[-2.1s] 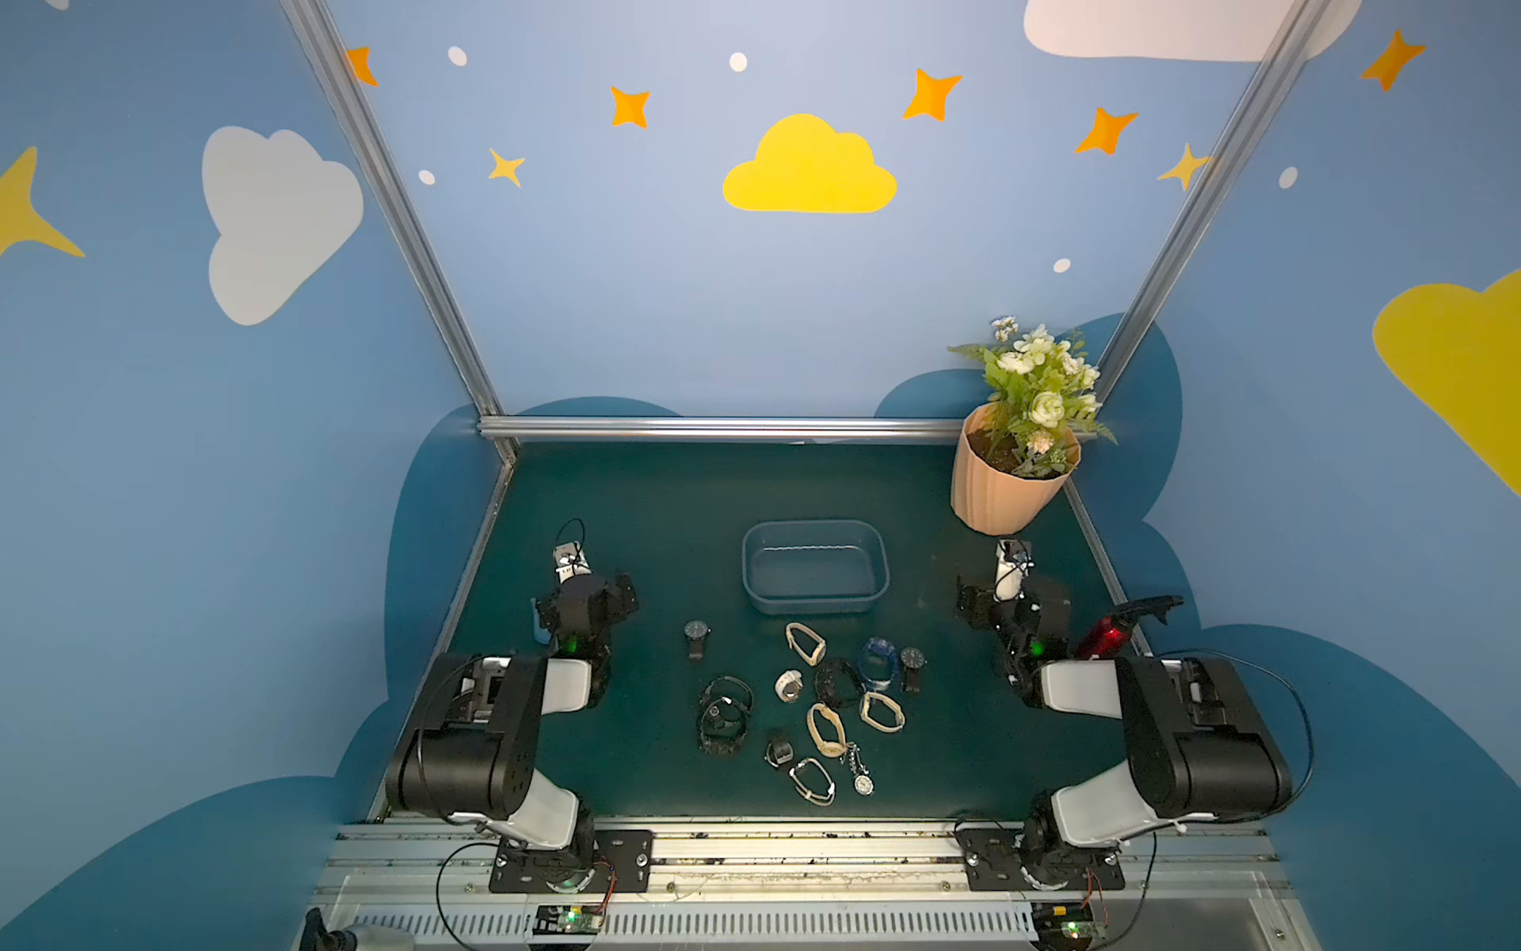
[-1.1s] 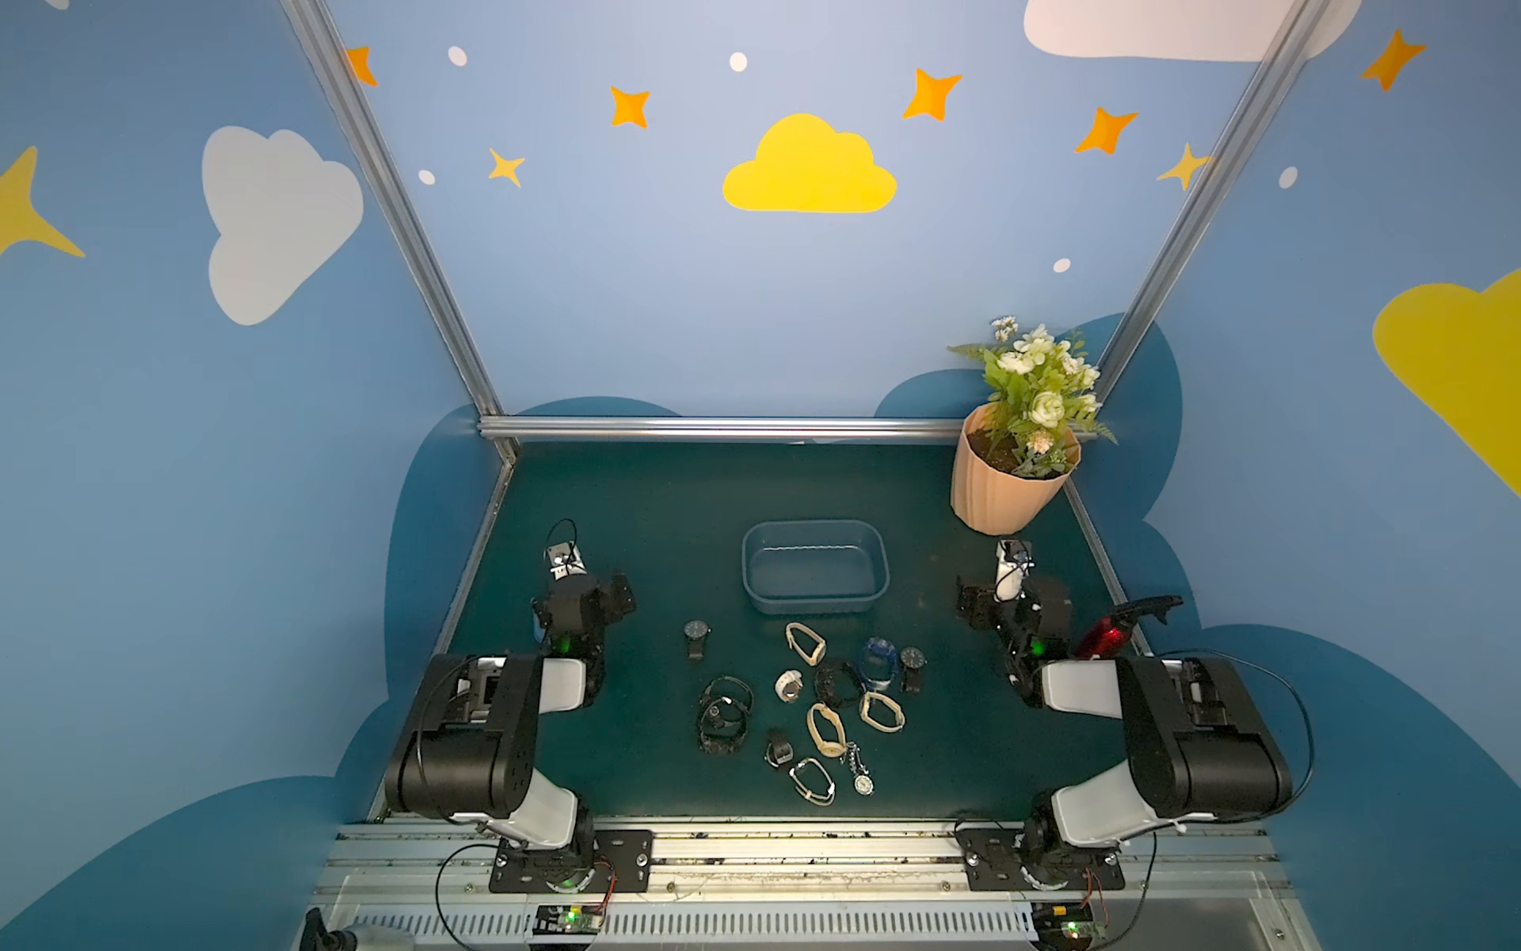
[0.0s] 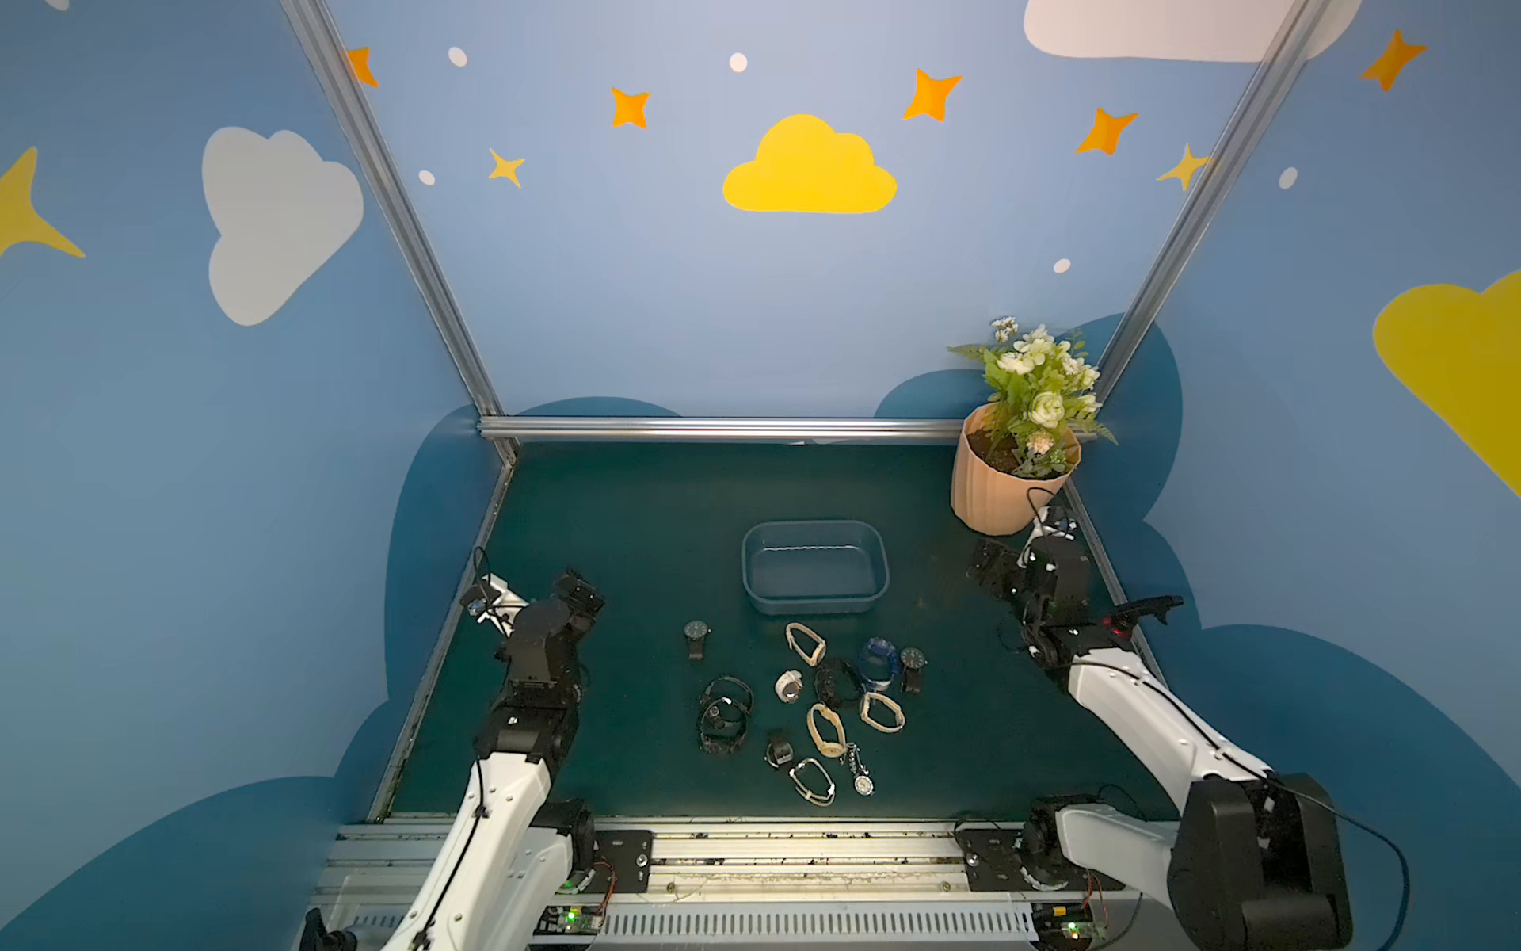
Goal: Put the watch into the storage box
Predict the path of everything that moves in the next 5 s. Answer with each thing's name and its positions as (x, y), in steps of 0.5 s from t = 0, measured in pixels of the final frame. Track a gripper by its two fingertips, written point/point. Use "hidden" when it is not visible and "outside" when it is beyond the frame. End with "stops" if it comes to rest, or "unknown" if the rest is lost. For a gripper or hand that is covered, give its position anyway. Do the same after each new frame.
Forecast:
small black watch: (696, 637) (696, 637) (696, 637) (696, 637) (696, 637) hidden hidden hidden (721, 593) (775, 557) (829, 552)
left gripper: (568, 578)/(597, 599) (609, 615)/(632, 641) (659, 639)/(675, 667) (687, 640)/(696, 668) (699, 632)/(703, 659) (701, 637)/(708, 656) (709, 642)/(714, 656) (710, 636)/(715, 649) (718, 605)/(723, 619) (770, 567)/(773, 582) (825, 555)/(827, 570)
right gripper: (984, 544)/(972, 573) (939, 548)/(933, 580) (861, 573)/(866, 607) (801, 606)/(820, 640) (801, 621)/(820, 661) (801, 623)/(822, 663) (801, 623)/(822, 663) (802, 622)/(822, 662) (809, 615)/(825, 656) (830, 603)/(841, 644) (866, 601)/(873, 640)

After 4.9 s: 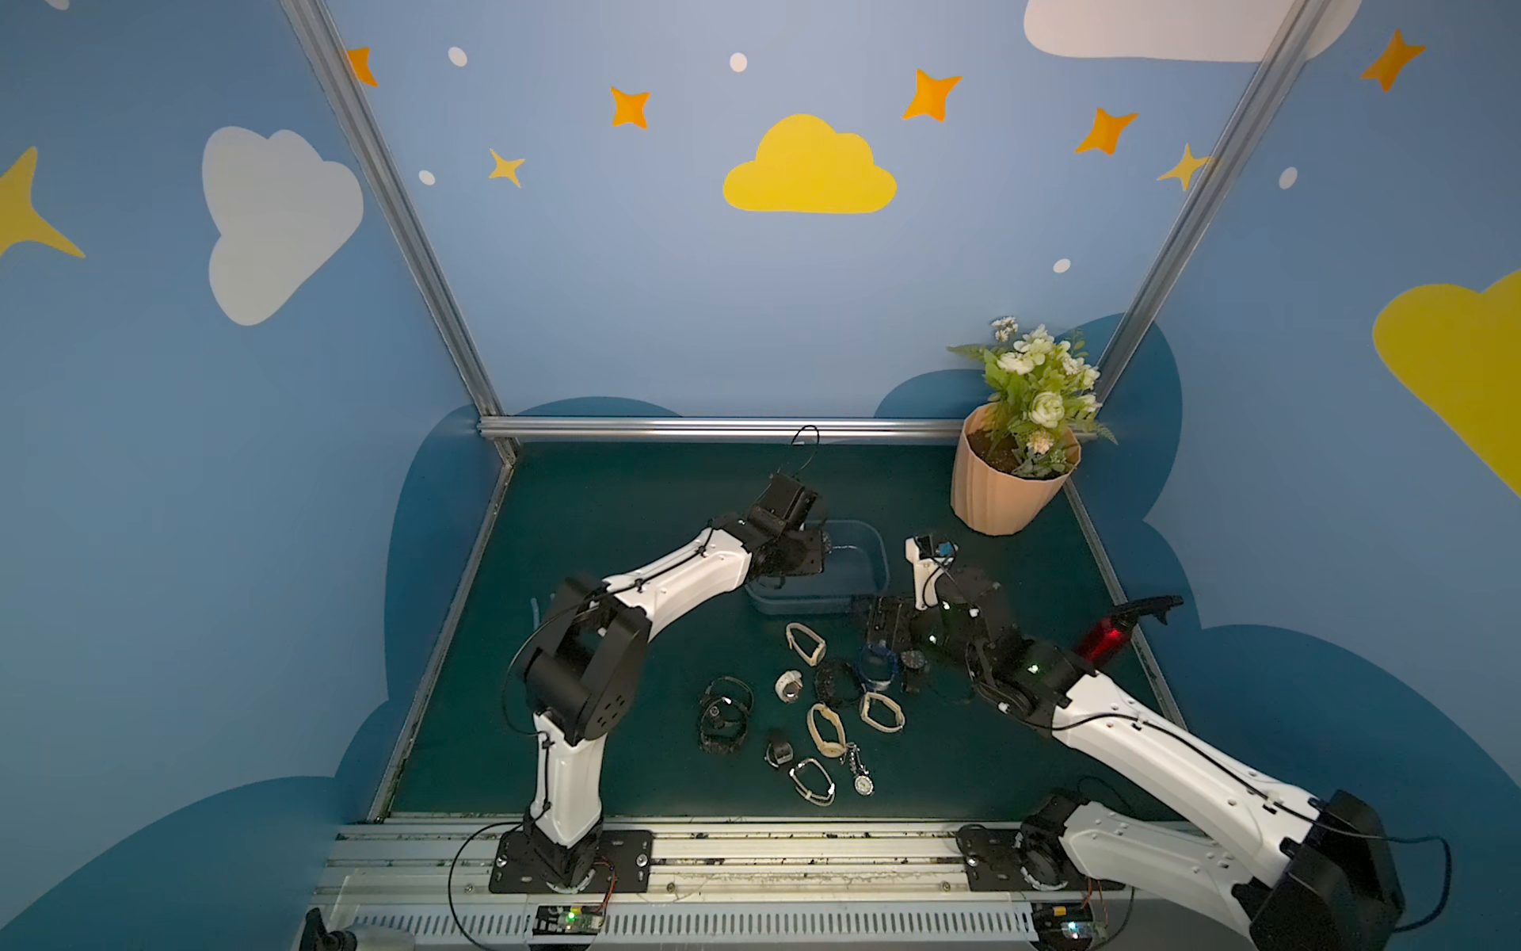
small dark grey watch: (913, 668) (913, 668) (913, 668) (913, 668) (913, 668) (913, 668) (913, 668) (913, 663) (913, 622) (880, 582) (851, 564)
left gripper: (820, 554)/(822, 568) (840, 558)/(841, 573) (847, 535)/(849, 558) (836, 518)/(841, 552) (739, 608)/(744, 646) (738, 605)/(742, 645) (745, 610)/(750, 648) (747, 611)/(752, 649) (751, 609)/(755, 649) (747, 611)/(752, 650) (737, 615)/(744, 655)
right gripper: (863, 602)/(870, 642) (879, 600)/(883, 638) (893, 604)/(892, 643) (906, 612)/(901, 652) (911, 634)/(906, 671) (916, 658)/(909, 690) (907, 670)/(902, 696) (907, 673)/(904, 689) (911, 636)/(908, 653) (878, 594)/(878, 610) (851, 572)/(851, 586)

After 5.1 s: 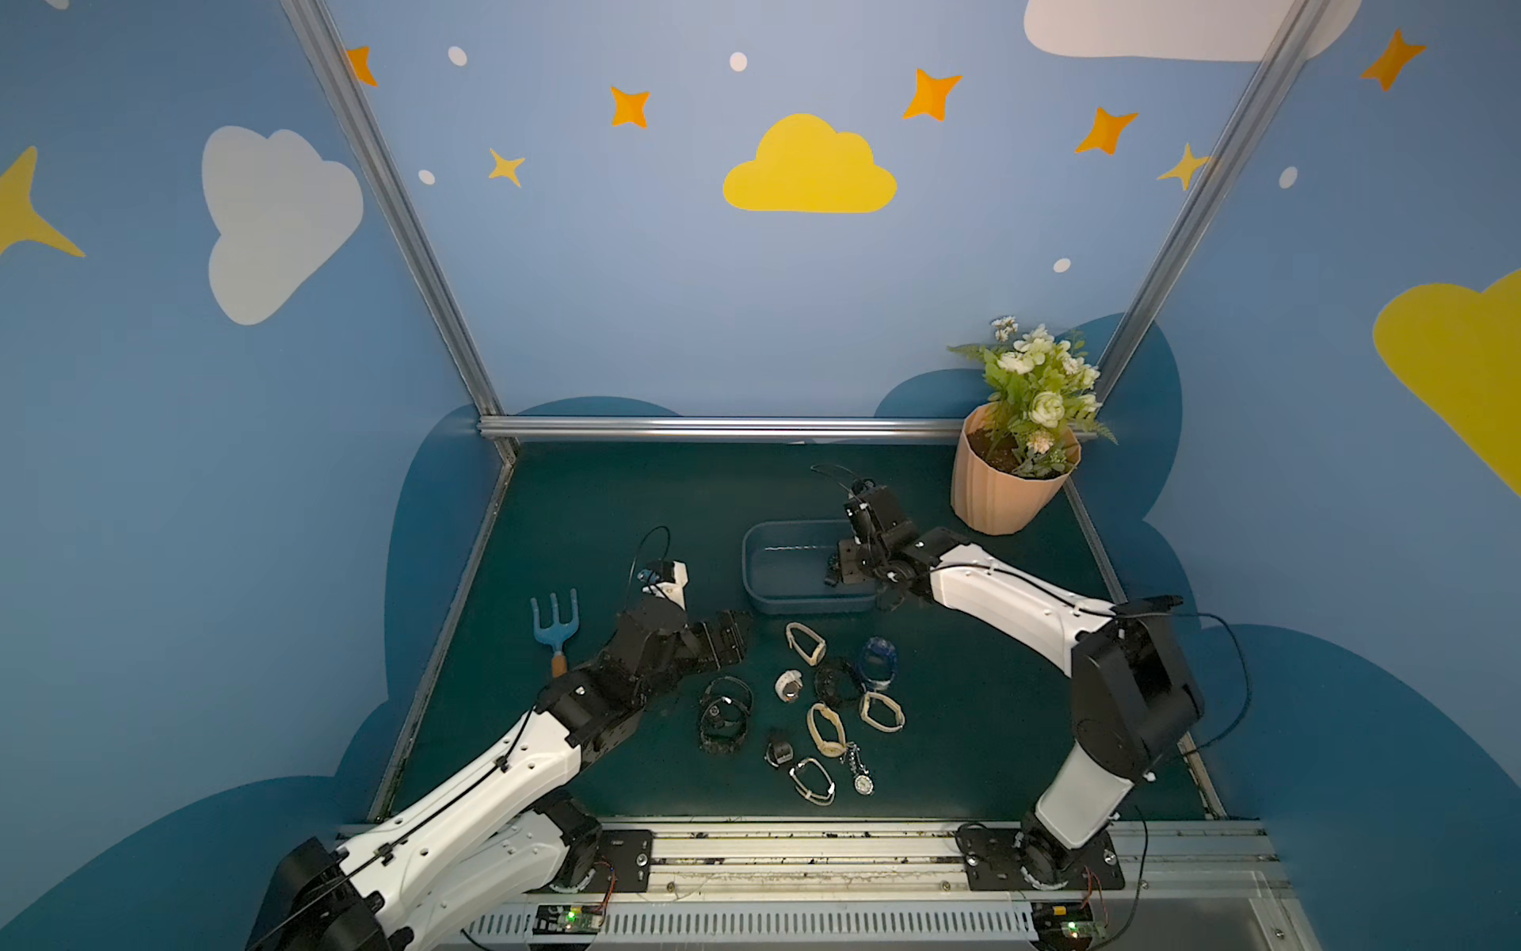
chunky black watch: (720, 725) (720, 725) (720, 725) (720, 725) (720, 725) (720, 725) (720, 724) (720, 719) (720, 710) (727, 690) (768, 618)
left gripper: (734, 616)/(741, 656) (732, 616)/(739, 656) (732, 618)/(739, 658) (725, 640)/(733, 679) (697, 678)/(706, 718) (704, 712)/(708, 747) (717, 717)/(716, 745) (721, 722)/(719, 738) (716, 717)/(714, 733) (723, 698)/(720, 714) (761, 626)/(759, 642)
right gripper: (844, 566)/(844, 580) (840, 566)/(842, 582) (839, 535)/(839, 571) (856, 554)/(857, 594) (859, 591)/(864, 632) (843, 584)/(847, 625) (839, 582)/(844, 623) (839, 582)/(844, 623) (839, 582)/(844, 623) (841, 582)/(846, 623) (851, 585)/(855, 625)

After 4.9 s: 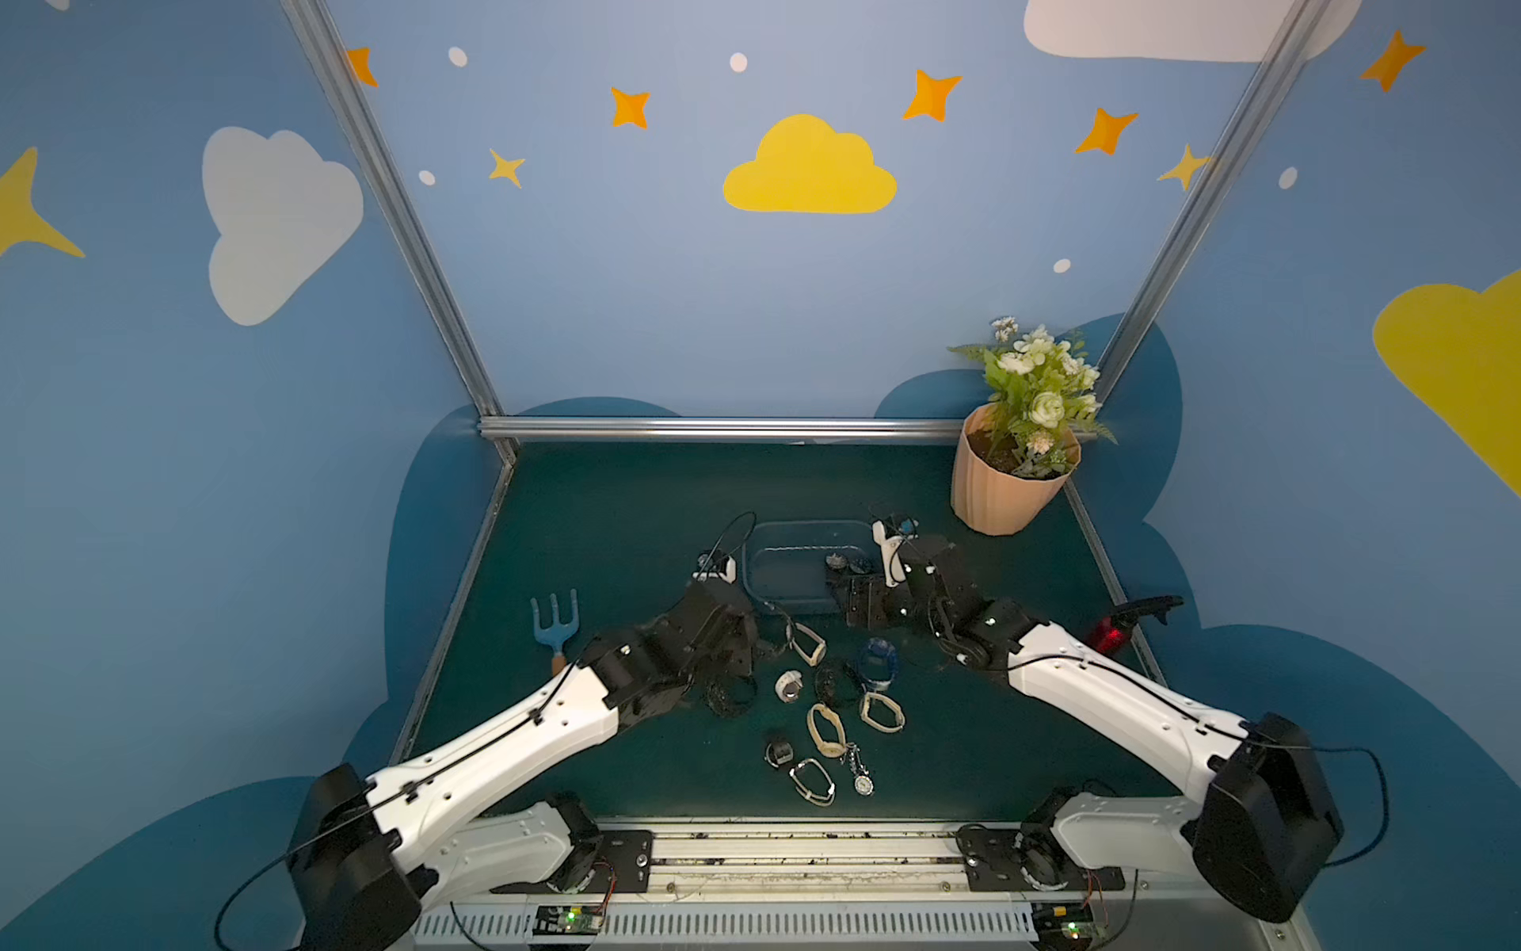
chunky black watch: (760, 640) (787, 559) (801, 563) stops
blue watch: (879, 663) (879, 663) (879, 663) (879, 663) (879, 663) (879, 663) (879, 663) (879, 663) (882, 656) (891, 635) (867, 563)
left gripper: (756, 649)/(753, 666) (777, 563)/(775, 578) (799, 563)/(794, 575) (805, 559)/(798, 578) (806, 506)/(803, 547) (749, 602)/(751, 642) (758, 594)/(758, 635) (751, 597)/(753, 637) stops
right gripper: (846, 582)/(851, 623) (865, 592)/(867, 632) (865, 594)/(870, 637) (865, 597)/(870, 637) (870, 592)/(875, 632) (863, 597)/(865, 637) (896, 635)/(894, 673) (889, 654)/(889, 682) (888, 661)/(888, 678) (901, 647)/(901, 663) (875, 575)/(877, 592)

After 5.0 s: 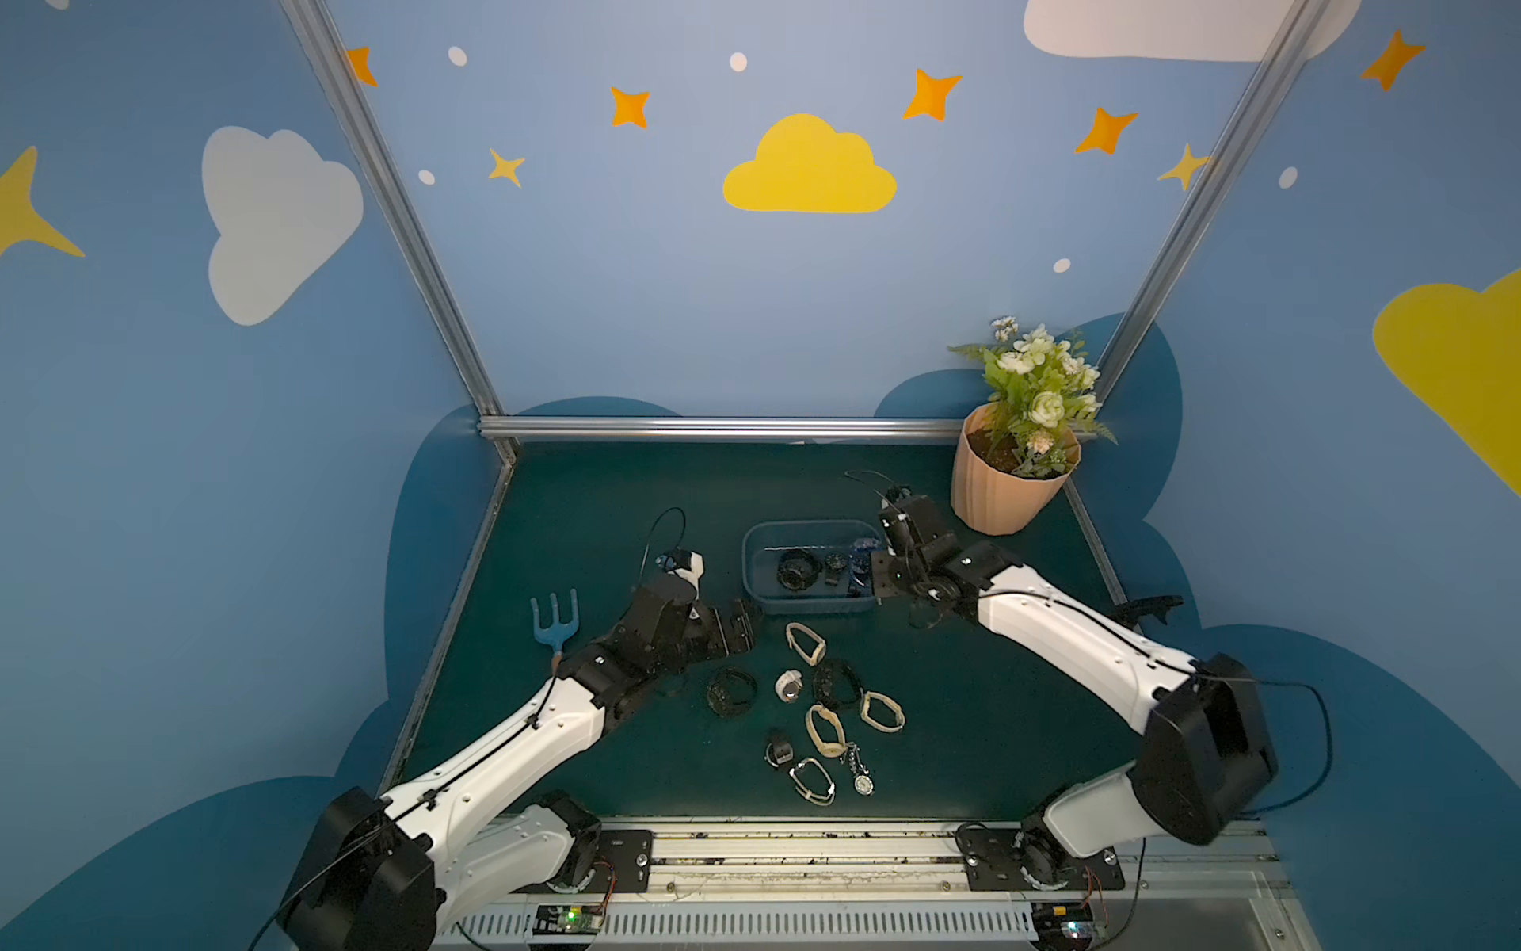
black round-dial watch: (732, 692) (732, 692) (732, 692) (732, 692) (732, 692) (732, 692) (733, 692) (734, 691) (734, 687) (731, 652) (759, 585)
left gripper: (746, 604)/(751, 644) (732, 618)/(737, 661) (730, 624)/(734, 664) (731, 627)/(735, 668) (739, 623)/(744, 663) (757, 653)/(755, 693) (770, 668)/(764, 696) (777, 676)/(768, 693) (775, 678)/(768, 689) (768, 643)/(763, 655) (794, 577)/(790, 591)
right gripper: (875, 575)/(877, 592) (858, 563)/(860, 578) (854, 554)/(858, 577) (858, 517)/(861, 555) (860, 592)/(867, 632) (840, 607)/(854, 642) stops

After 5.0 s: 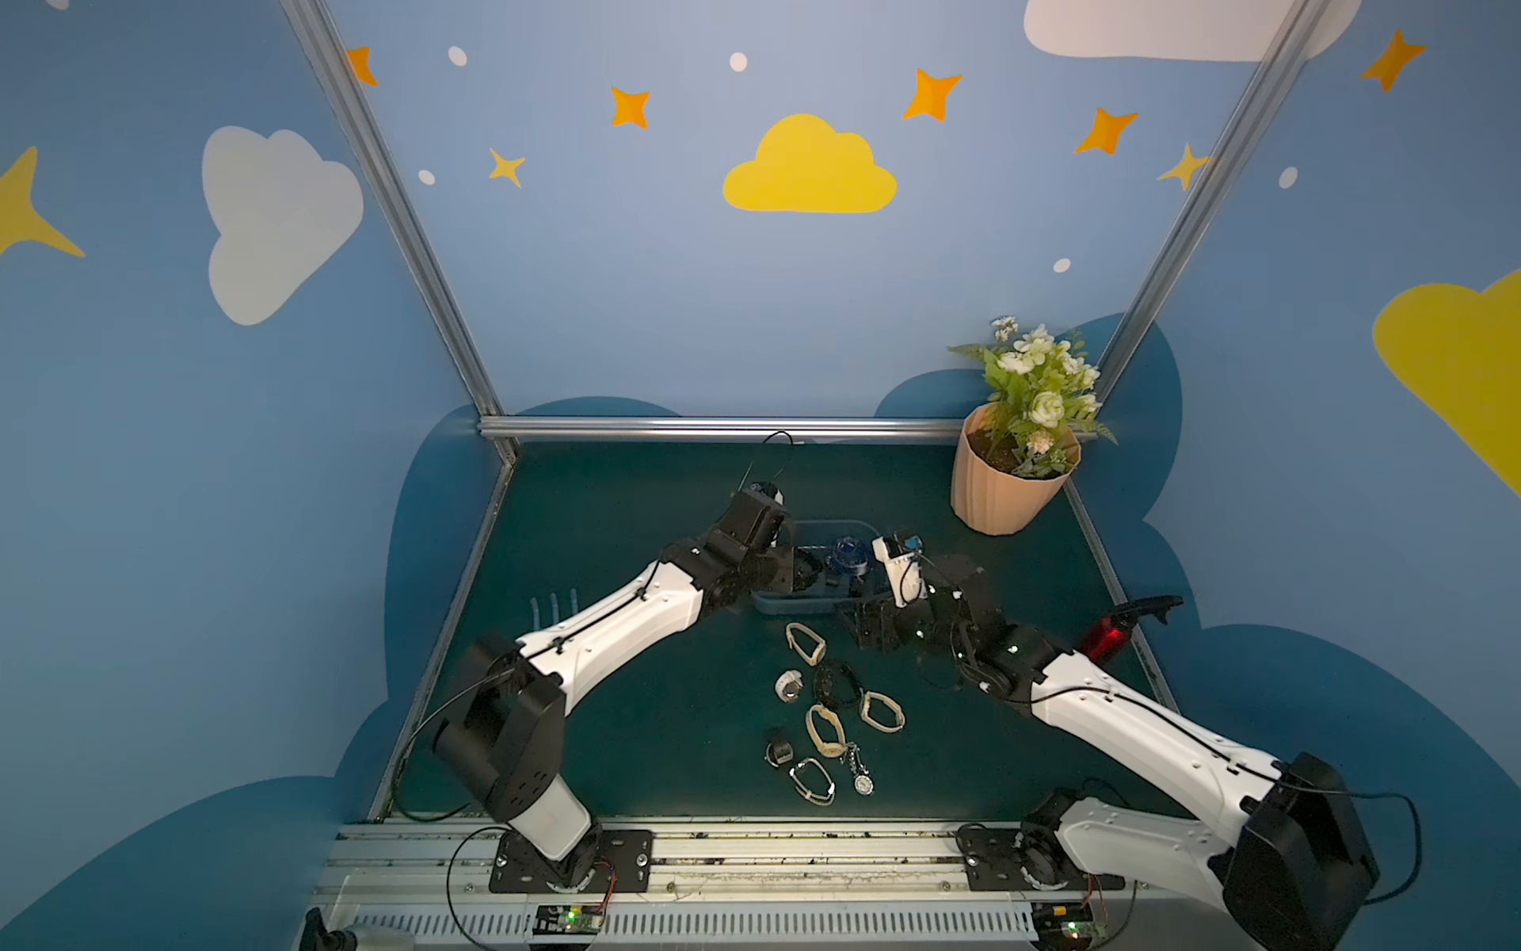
cream strap watch: (882, 711) (882, 711) (882, 711) (882, 711) (882, 711) (882, 711) (882, 711) (882, 711) (884, 703) (884, 657) (861, 589)
left gripper: (796, 573)/(791, 587) (805, 556)/(800, 570) (796, 539)/(791, 563) (804, 510)/(799, 546) (757, 593)/(757, 633) (744, 605)/(747, 647) stops
right gripper: (851, 606)/(863, 644) (856, 606)/(865, 647) (858, 606)/(867, 646) (858, 604)/(867, 645) (848, 599)/(857, 639) (870, 625)/(873, 664) (898, 668)/(898, 706) (894, 694)/(894, 724) (892, 707)/(892, 723) (891, 668)/(891, 683) (864, 599)/(866, 613)

